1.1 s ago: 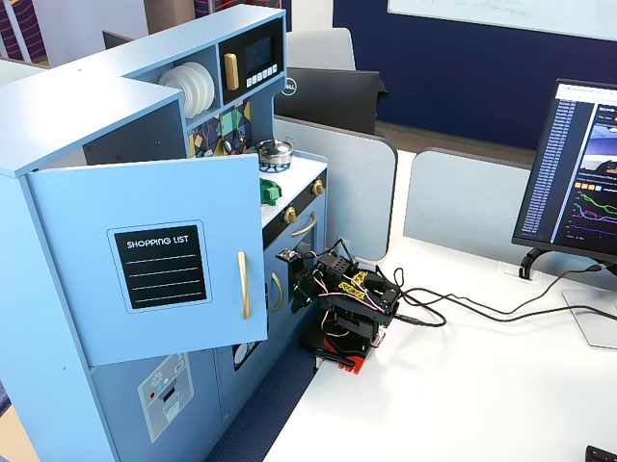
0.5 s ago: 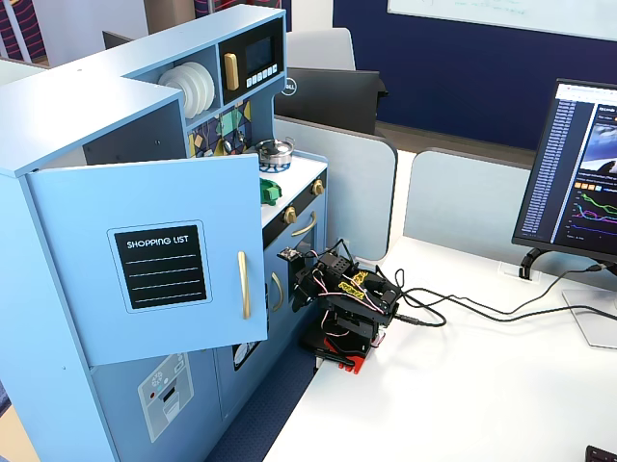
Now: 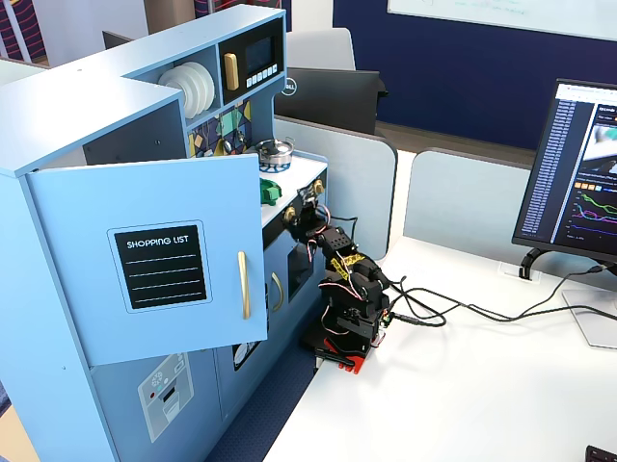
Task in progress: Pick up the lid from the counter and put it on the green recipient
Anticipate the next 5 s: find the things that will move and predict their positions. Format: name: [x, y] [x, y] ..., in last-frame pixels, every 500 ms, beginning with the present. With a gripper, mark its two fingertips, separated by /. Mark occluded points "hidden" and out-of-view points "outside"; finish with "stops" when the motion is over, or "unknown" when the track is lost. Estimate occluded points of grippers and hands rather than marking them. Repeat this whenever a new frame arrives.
green lid: [256, 191] [256, 191] [256, 191] [256, 191] [256, 190] [255, 185] [244, 165] [216, 160] hidden hidden hidden
black robot gripper: [284, 222]/[287, 230] [277, 212]/[275, 220] [269, 202]/[263, 210] [261, 192]/[251, 201] [256, 188]/[245, 196] [250, 185]/[244, 189] [243, 166]/[238, 170] [223, 164]/[220, 169] [217, 180]/[214, 185] [214, 184]/[212, 189] [213, 185]/[210, 192]

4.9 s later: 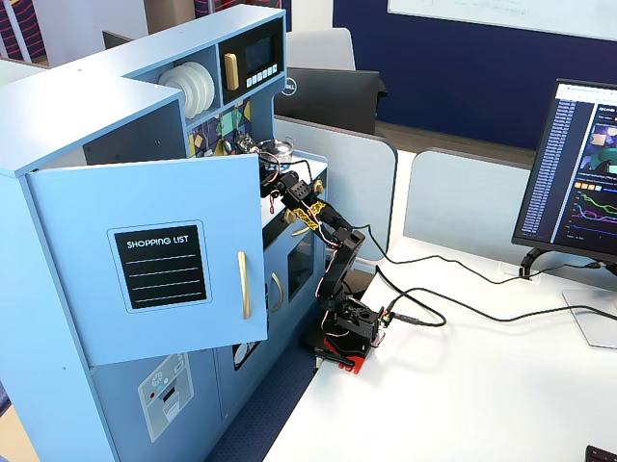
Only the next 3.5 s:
black robot gripper: [212, 187]/[210, 192] [216, 178]/[209, 193] [223, 172]/[216, 188] [269, 200]/[260, 218] [278, 276]/[284, 290] [283, 297]/[290, 306] [287, 303]/[292, 309] [291, 309]/[294, 312]

